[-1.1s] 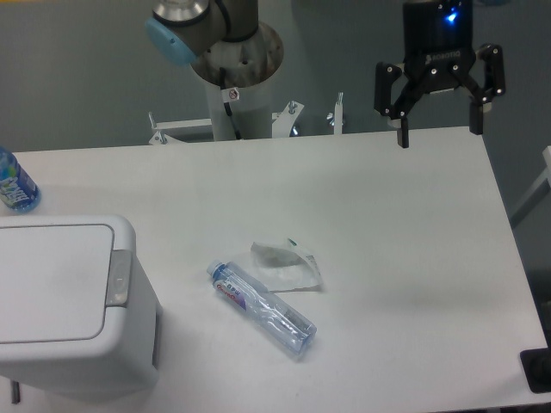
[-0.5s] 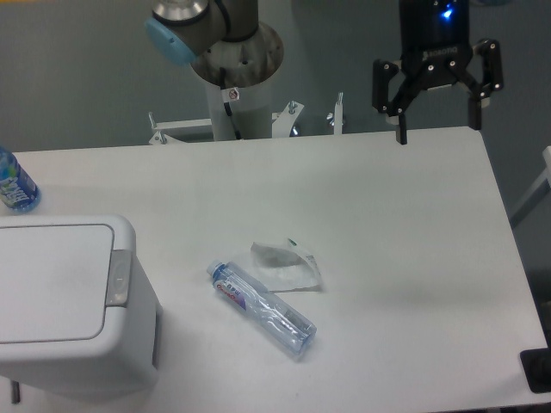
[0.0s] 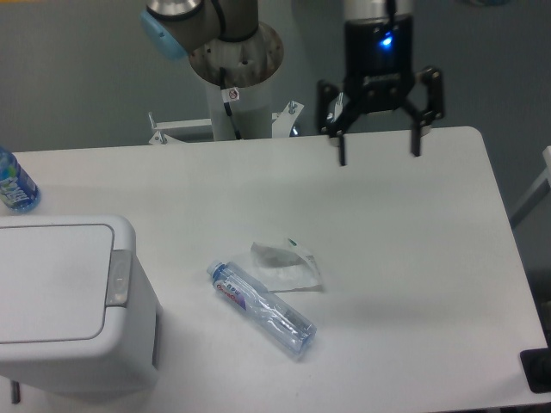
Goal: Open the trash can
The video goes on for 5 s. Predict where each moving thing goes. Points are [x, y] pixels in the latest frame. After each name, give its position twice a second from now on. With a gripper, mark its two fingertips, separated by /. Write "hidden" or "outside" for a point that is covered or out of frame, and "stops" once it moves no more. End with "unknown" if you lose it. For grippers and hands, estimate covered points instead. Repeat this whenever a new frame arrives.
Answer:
gripper: [411, 160]/[342, 168] [295, 219]/[228, 214] [227, 256]/[159, 248] [197, 279]/[129, 270] [186, 286]/[119, 277] [182, 289]/[116, 279] [183, 290]/[116, 281] [182, 291]/[116, 282] [182, 293]/[115, 283] [222, 288]/[145, 278] [324, 256]/[247, 260]

